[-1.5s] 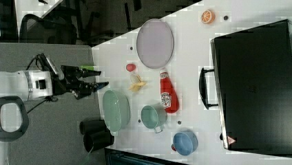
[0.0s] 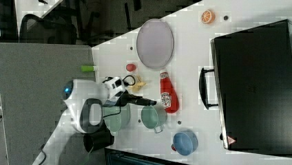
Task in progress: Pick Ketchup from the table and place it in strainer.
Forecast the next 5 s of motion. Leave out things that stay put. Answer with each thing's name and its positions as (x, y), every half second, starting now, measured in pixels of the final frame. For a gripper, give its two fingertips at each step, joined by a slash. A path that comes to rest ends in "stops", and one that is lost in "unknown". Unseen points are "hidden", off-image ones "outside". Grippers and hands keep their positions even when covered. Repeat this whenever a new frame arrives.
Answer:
red ketchup bottle: (168, 93) (168, 93) (167, 94) (153, 91) (140, 89) (125, 87) (97, 96) (98, 111) (105, 114) (116, 113) (116, 113)
black two-finger robot gripper: (152, 102)/(156, 103) (160, 92)/(163, 92) (168, 91)/(171, 92) (156, 91)/(159, 91) (143, 91)/(147, 90) (130, 91)/(134, 90) (102, 99)/(106, 99) (103, 113)/(106, 114) (110, 116)/(112, 117) (114, 113)/(117, 113) (99, 103)/(106, 107)

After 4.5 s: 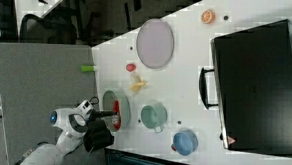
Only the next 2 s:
black two-finger robot gripper: (115, 113)/(117, 113) (100, 104)/(106, 107) (85, 94)/(95, 101) (100, 86)/(111, 102) (112, 82)/(124, 103)

